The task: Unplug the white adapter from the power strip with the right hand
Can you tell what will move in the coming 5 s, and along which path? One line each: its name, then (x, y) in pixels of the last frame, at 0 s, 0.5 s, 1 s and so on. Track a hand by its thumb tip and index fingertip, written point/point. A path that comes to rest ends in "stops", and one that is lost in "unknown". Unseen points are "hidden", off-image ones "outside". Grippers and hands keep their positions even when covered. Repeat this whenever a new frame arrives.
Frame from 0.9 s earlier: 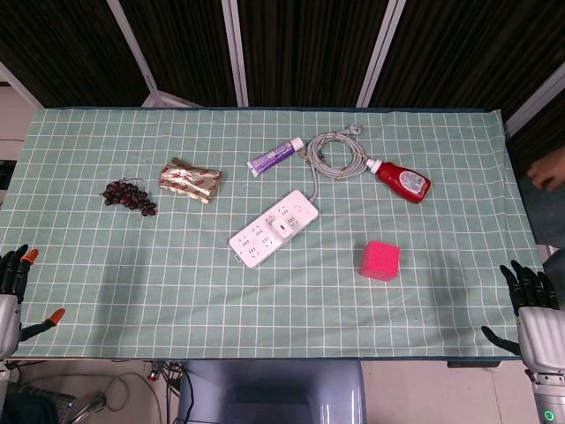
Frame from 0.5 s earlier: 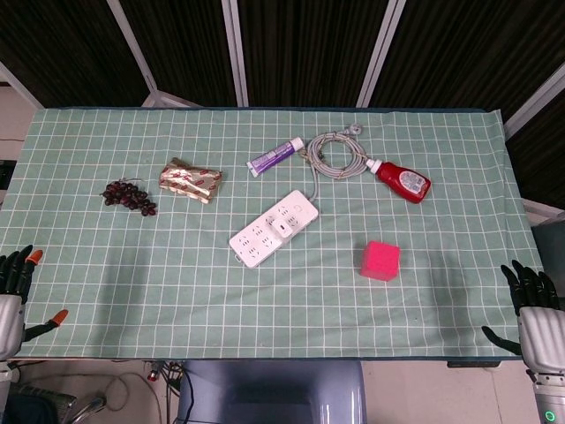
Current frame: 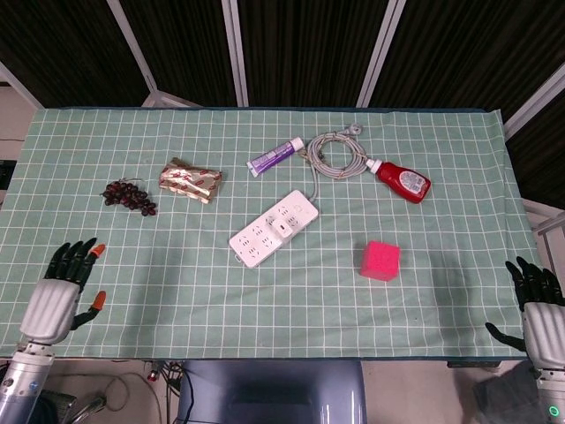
left robot hand: (102, 293)/(103, 246) (177, 277)/(197, 242) (222, 277)/(245, 246) (239, 282)/(262, 251) (240, 282)/(262, 253) (237, 282)/(260, 253) (237, 282)/(259, 253) (236, 280)/(258, 251) stops
right robot hand: (487, 324)/(507, 262) (474, 294)/(488, 230) (436, 263)/(437, 197) (383, 243)/(368, 180) (337, 243)/(316, 186) (318, 250)/(297, 203) (301, 253)/(280, 212) (291, 248)/(270, 210) (290, 248)/(270, 211) (288, 245)/(272, 213) (286, 243)/(273, 214)

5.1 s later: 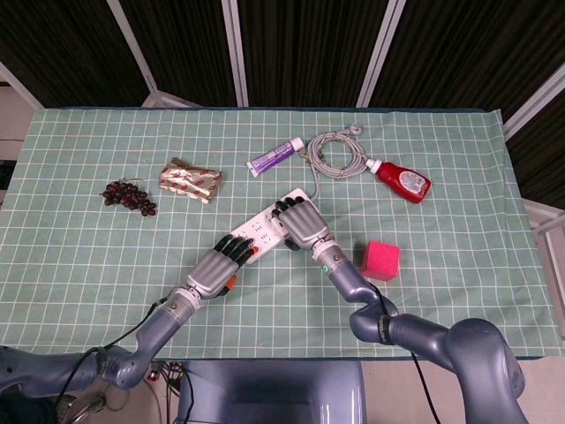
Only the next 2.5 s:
white adapter: (279, 225) (279, 226) (280, 220) (289, 217) (314, 230) (335, 249)
left robot hand: (234, 277)/(256, 249) (234, 278)/(256, 249) (234, 278)/(256, 249) (230, 267)/(247, 230) (198, 252)/(200, 198) (158, 256)/(147, 195)
right robot hand: (286, 242)/(273, 214) (286, 243)/(273, 215) (285, 236)/(273, 208) (294, 233)/(281, 205) (321, 246)/(308, 211) (347, 267)/(333, 222)

